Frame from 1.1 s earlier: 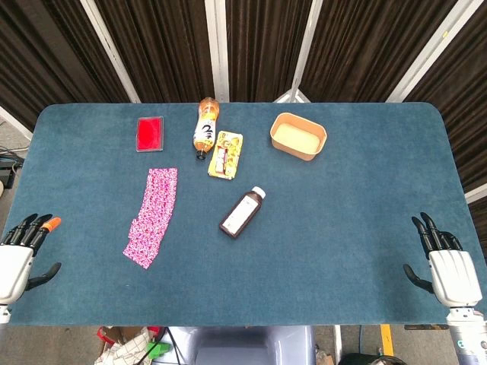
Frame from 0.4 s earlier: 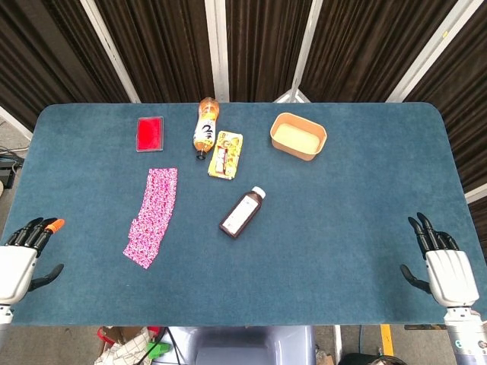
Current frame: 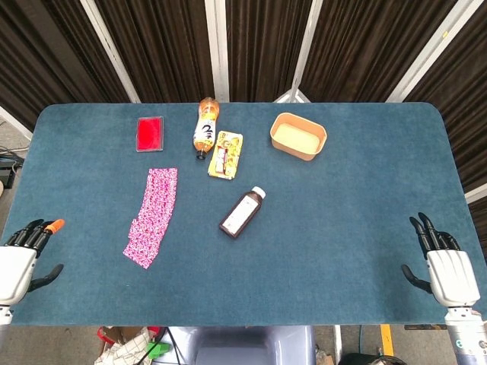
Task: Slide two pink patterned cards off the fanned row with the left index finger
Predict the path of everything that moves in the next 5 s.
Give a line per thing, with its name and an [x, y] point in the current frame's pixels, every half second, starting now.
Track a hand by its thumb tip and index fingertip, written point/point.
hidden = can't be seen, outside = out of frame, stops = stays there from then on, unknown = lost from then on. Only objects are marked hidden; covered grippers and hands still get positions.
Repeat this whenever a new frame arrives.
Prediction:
pink patterned card: [140, 253] [140, 253] [140, 253] [140, 253] [140, 253] [140, 255] [141, 258] [139, 262] stops
left robot hand: [62, 265]/[62, 221] [72, 262]/[82, 229] [92, 271]/[112, 245] [107, 275]/[126, 250] [119, 274]/[136, 251] [122, 274]/[140, 252] [123, 278]/[142, 256] [120, 285]/[136, 265] [116, 284]/[133, 262] [115, 278]/[132, 256] [115, 279]/[131, 257]
right robot hand: [403, 265]/[411, 217] [405, 265]/[414, 217] [407, 265]/[417, 217] [408, 265]/[419, 217] stops

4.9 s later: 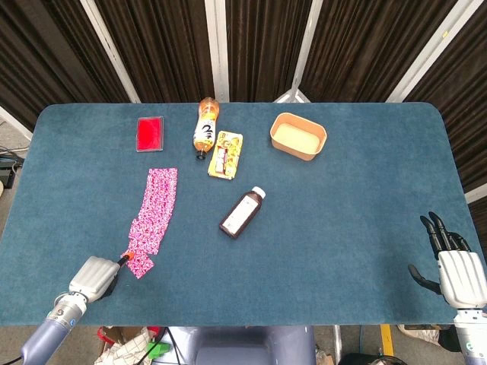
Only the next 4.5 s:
pink patterned card: [138, 260] [125, 277] stops
pink patterned card: [144, 243] [144, 243] [144, 243] [144, 243] [144, 243] [144, 243] [137, 242] [115, 244] [91, 244] [82, 245]
left robot hand: [117, 275]/[133, 253] [104, 292]/[120, 270] [115, 276]/[133, 251] [121, 261]/[137, 238] [130, 257]/[145, 236] [132, 261]/[148, 240] [123, 264]/[140, 239] [102, 267]/[118, 241] [81, 266]/[96, 240] [80, 266]/[92, 236]

